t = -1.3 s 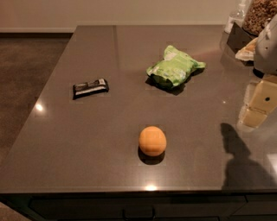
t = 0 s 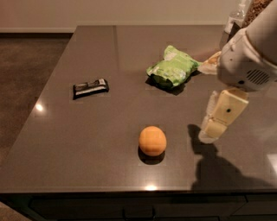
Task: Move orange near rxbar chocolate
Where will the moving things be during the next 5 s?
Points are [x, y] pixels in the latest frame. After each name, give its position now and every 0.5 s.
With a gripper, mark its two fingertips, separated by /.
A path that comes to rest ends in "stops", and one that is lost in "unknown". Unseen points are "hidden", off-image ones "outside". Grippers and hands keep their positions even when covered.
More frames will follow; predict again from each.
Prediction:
orange: [152, 141] [152, 141] [152, 141] [152, 141] [152, 141] [152, 141] [148, 136] [140, 125] [128, 110] [118, 100] [109, 93]
robot gripper: [206, 139]/[200, 69] [182, 151]/[179, 80] [164, 161]/[163, 92] [160, 159]/[158, 102] [157, 158]/[153, 112] [153, 156]/[149, 122] [148, 152]/[145, 121] [140, 140]/[138, 110] [128, 124]/[127, 97] [117, 113]/[117, 88] [108, 105]/[110, 82]

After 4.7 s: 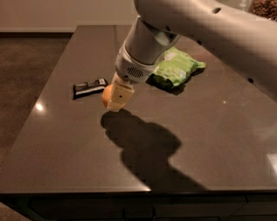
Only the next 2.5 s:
orange: [114, 97] [107, 91] [101, 87] [98, 88] [99, 90] [101, 90]
robot gripper: [113, 109]/[114, 85] [106, 103]/[108, 81] [100, 98]/[101, 77] [96, 99]/[98, 79] [97, 100]/[99, 80] [99, 101]/[100, 81]

